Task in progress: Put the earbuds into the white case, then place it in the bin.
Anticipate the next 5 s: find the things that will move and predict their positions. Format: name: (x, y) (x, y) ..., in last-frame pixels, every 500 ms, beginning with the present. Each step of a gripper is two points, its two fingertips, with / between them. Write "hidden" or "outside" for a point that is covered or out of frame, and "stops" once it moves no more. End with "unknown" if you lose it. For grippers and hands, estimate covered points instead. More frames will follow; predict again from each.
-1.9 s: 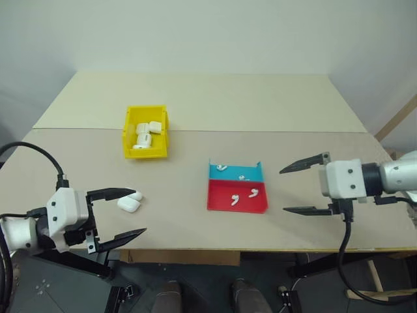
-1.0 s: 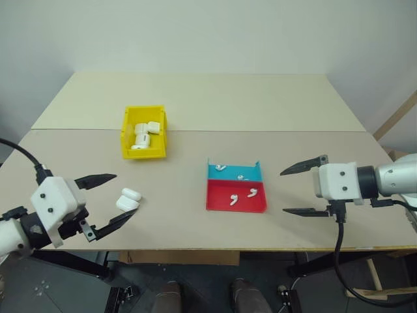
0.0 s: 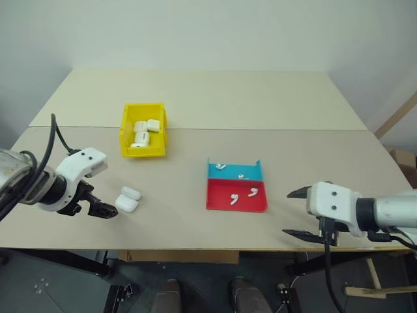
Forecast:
white earbud case: (129, 200) (130, 199) (133, 196) (134, 194) (135, 194) (135, 195) (136, 193) (159, 184) (163, 183) (160, 186) (158, 190)
left gripper: (99, 181)/(118, 213) (116, 185)/(134, 219) (127, 183)/(143, 216) (128, 182)/(140, 209) (130, 183)/(141, 209) (131, 184)/(141, 210) (131, 182)/(142, 208) (157, 174)/(171, 194) (161, 172)/(178, 191) (159, 173)/(177, 192) (157, 177)/(174, 197)
right gripper: (287, 196)/(282, 230) (291, 194)/(287, 228) (298, 192)/(293, 226) (301, 194)/(295, 227) (304, 196)/(298, 230) (305, 196)/(298, 230) (306, 191)/(298, 224) (288, 170)/(285, 205) (257, 177)/(255, 202) (232, 190)/(231, 202) (224, 196)/(223, 204)

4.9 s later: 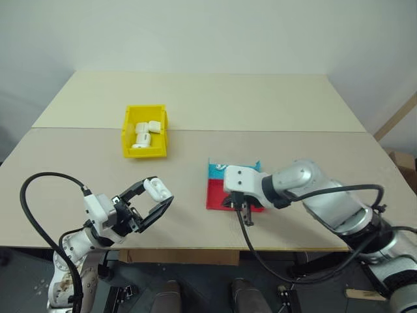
white earbud case: (158, 190) (159, 192) (162, 193) (165, 196) (169, 203) (171, 210) (171, 212) (171, 212) (170, 212) (172, 211) (178, 206)
left gripper: (157, 177)/(174, 196) (158, 179)/(175, 198) (160, 180)/(177, 199) (165, 183)/(181, 203) (169, 189)/(185, 211) (171, 196)/(185, 218) (170, 198)/(185, 220) (170, 198)/(184, 220) (170, 198)/(184, 219) (172, 197)/(186, 219) (180, 191)/(192, 216)
right gripper: (223, 196)/(222, 204) (228, 195)/(227, 205) (235, 195)/(234, 206) (240, 195)/(239, 206) (240, 194)/(239, 205) (235, 194)/(234, 205) (234, 194)/(233, 205) (233, 194)/(232, 204) (232, 194)/(232, 202) (229, 183)/(228, 190) (229, 162)/(227, 171)

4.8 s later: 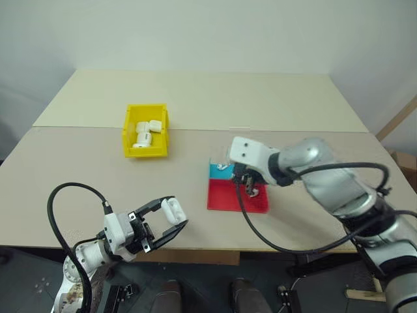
white earbud case: (174, 211) (183, 198) (190, 186) (191, 186) (192, 185) (193, 185) (194, 186) (192, 194) (188, 204) (177, 217) (180, 215)
white earbud: hidden hidden (214, 142) (207, 152) (200, 163) (195, 171) (194, 175) (193, 185) (191, 197) (180, 209) (183, 207)
left gripper: (175, 196)/(188, 220) (188, 183)/(198, 210) (199, 171)/(205, 202) (199, 170)/(206, 201) (199, 169)/(206, 201) (200, 169)/(207, 201) (201, 171)/(208, 203) (198, 179)/(205, 210) (195, 189)/(200, 220) (183, 201)/(190, 231) (185, 199)/(194, 228)
right gripper: (233, 171)/(231, 179) (223, 148)/(220, 158) (213, 134)/(208, 146) (205, 144)/(201, 157) (198, 154)/(194, 167) (192, 162)/(189, 176) (192, 168)/(189, 181) (203, 155)/(199, 174) (218, 140)/(212, 166) (228, 138)/(225, 156) (226, 149)/(227, 164)

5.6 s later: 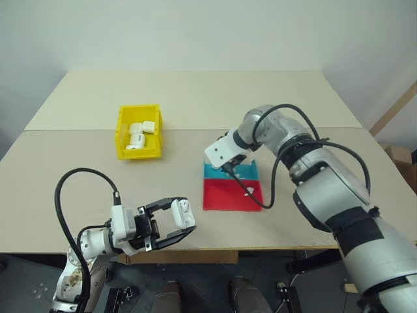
white earbud: (237, 176) (237, 176) (237, 176) (237, 176) (237, 176) (236, 175) (235, 175) (233, 175) (228, 176) (227, 176) hidden
right gripper: (220, 162)/(224, 171) (216, 165)/(222, 173) (215, 166)/(220, 173) (220, 166)/(225, 173) (227, 166)/(232, 174) (231, 166)/(236, 175) (231, 168)/(236, 176) (231, 169)/(235, 176) (227, 168)/(231, 174) (227, 167)/(231, 174) (225, 171)/(232, 177)

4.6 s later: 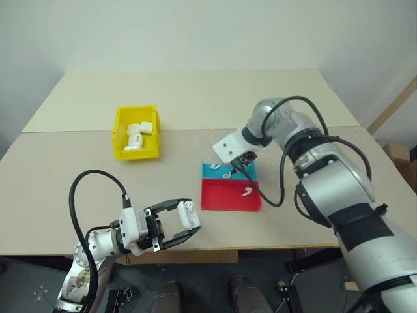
white earbud case: (189, 215) (188, 217) (188, 218) (188, 217) (189, 217) (190, 218) (190, 218) (191, 218) (192, 212) (193, 204) (199, 189)
white earbud: (190, 207) (189, 209) (189, 210) (189, 209) (190, 209) (191, 210) (191, 210) (191, 210) (193, 204) (194, 196) (201, 181)
white earbud: (227, 176) hidden hidden hidden hidden hidden hidden hidden hidden (230, 113) (256, 116)
left gripper: (192, 200)/(201, 226) (191, 201)/(200, 228) (191, 202)/(201, 229) (191, 202)/(201, 228) (192, 202)/(202, 228) (192, 202)/(203, 228) (192, 203)/(203, 228) (193, 203)/(203, 229) (194, 196)/(205, 223) (196, 188)/(206, 216) (203, 173)/(212, 202)
right gripper: (227, 167)/(231, 174) (225, 172)/(233, 178) (223, 174)/(234, 179) (222, 174)/(233, 178) (223, 175)/(234, 179) (221, 175)/(233, 178) (221, 176)/(233, 179) (223, 177)/(231, 179) (225, 149)/(230, 155) (228, 115)/(229, 125) (255, 109)/(250, 122)

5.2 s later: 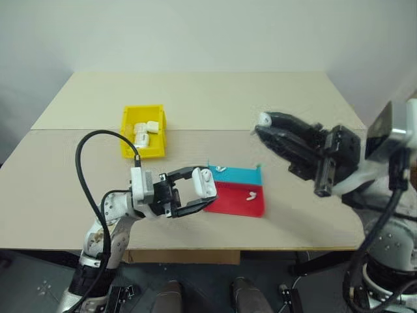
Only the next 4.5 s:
white earbud case: (204, 183) (211, 175) (209, 173) (209, 175) (210, 178) (208, 178) (208, 178) (211, 175) (214, 172) (216, 171)
white earbud: (206, 175) (214, 168) (213, 166) (214, 168) (214, 170) (212, 170) (212, 170) (215, 168) (217, 166) (220, 165)
white earbud: (263, 121) (223, 162) (220, 175) (217, 181) (215, 184) (220, 183) (214, 186) (216, 182) (218, 178) (220, 175)
left gripper: (208, 168)/(217, 197) (218, 160)/(225, 190) (217, 158)/(223, 189) (217, 160)/(222, 192) (218, 163)/(221, 196) (216, 162)/(222, 194) (216, 162)/(222, 194) (216, 160)/(223, 190) (217, 157)/(223, 185) (218, 155)/(225, 181)
right gripper: (263, 113)/(255, 128) (223, 155)/(218, 169) (220, 168)/(216, 182) (217, 173)/(213, 187) (214, 177)/(211, 190) (214, 175)/(207, 203) (214, 178)/(210, 207) (207, 171)/(203, 191) (199, 163)/(196, 174) (194, 160)/(192, 165)

